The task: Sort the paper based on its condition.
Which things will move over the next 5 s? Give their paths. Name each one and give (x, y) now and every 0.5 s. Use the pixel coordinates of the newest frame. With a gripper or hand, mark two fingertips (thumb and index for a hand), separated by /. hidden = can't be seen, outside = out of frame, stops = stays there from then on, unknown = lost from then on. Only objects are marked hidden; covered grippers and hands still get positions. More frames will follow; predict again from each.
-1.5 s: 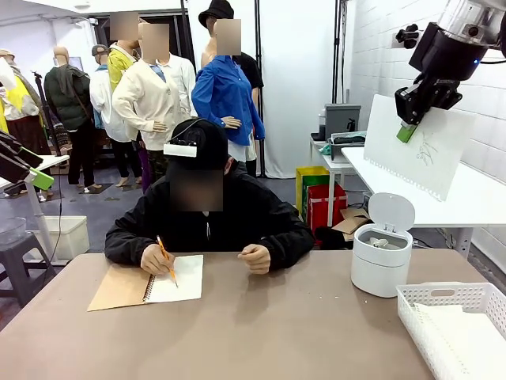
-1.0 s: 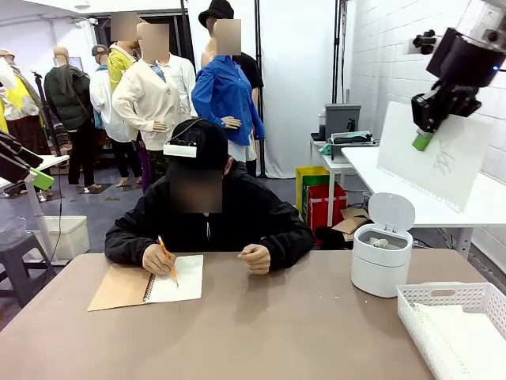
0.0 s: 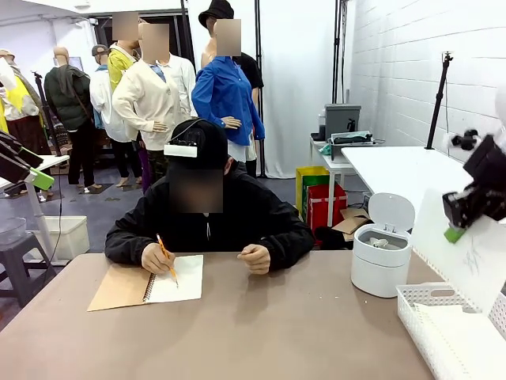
white paper sheet with scribble: (462, 250) (463, 258) (465, 266) (465, 271) (462, 290) (464, 306) (464, 314) (466, 321) (473, 331) (472, 339) (471, 348)
orange pencil: (168, 260) (168, 260) (168, 260) (168, 260) (167, 260) (155, 254) (146, 281) (138, 291) stops
hand on the left: (173, 258)/(172, 267) (173, 258)/(172, 267) (174, 258)/(172, 267) (174, 257)/(172, 267) (173, 257)/(172, 267) (162, 253)/(160, 261) (150, 270)/(148, 284) (142, 274)/(139, 289) (138, 271)/(133, 283) outside outside
hand on the right: (242, 252)/(238, 256) (242, 252)/(238, 256) (242, 252)/(238, 256) (242, 252)/(238, 256) (242, 252)/(237, 256) (241, 253)/(236, 258) (237, 257)/(234, 263) (236, 263)/(234, 268) (225, 279)/(228, 286) (233, 264)/(230, 269) (241, 249)/(232, 252)
robot's right gripper: (451, 236)/(450, 236) (455, 257)/(454, 257) (455, 256)/(454, 256) (455, 257)/(454, 257) (451, 279)/(451, 279) (453, 296)/(452, 296) (451, 301)/(451, 301) (457, 315)/(449, 312) (485, 302)/(452, 295) (504, 291)/(460, 288) outside/(465, 290)

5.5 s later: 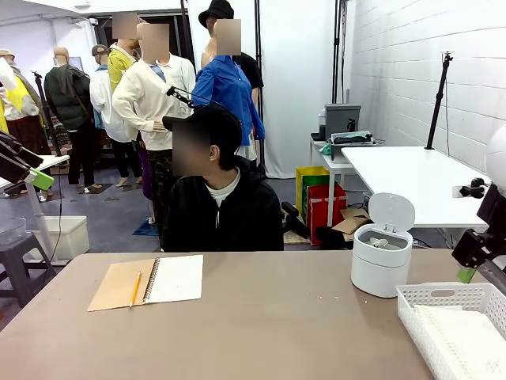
orange pencil: (135, 290) (135, 290) (135, 290) (134, 290) (153, 264) (159, 270) stops
hand on the left: outside outside outside (143, 283)/(138, 298) (161, 267)/(168, 273) (168, 272)/(172, 282) (168, 273)/(170, 283) (167, 273)/(169, 284) (167, 272)/(169, 283) stops
robot's right gripper: outside/(464, 281) outside/(463, 282) (495, 284)/(454, 288) (429, 267)/(401, 273) (349, 210)/(327, 211) (303, 165)/(279, 167) (270, 161)/(246, 167) (267, 160)/(242, 171) (267, 159)/(242, 170) (267, 159)/(242, 170) (270, 155)/(245, 165)

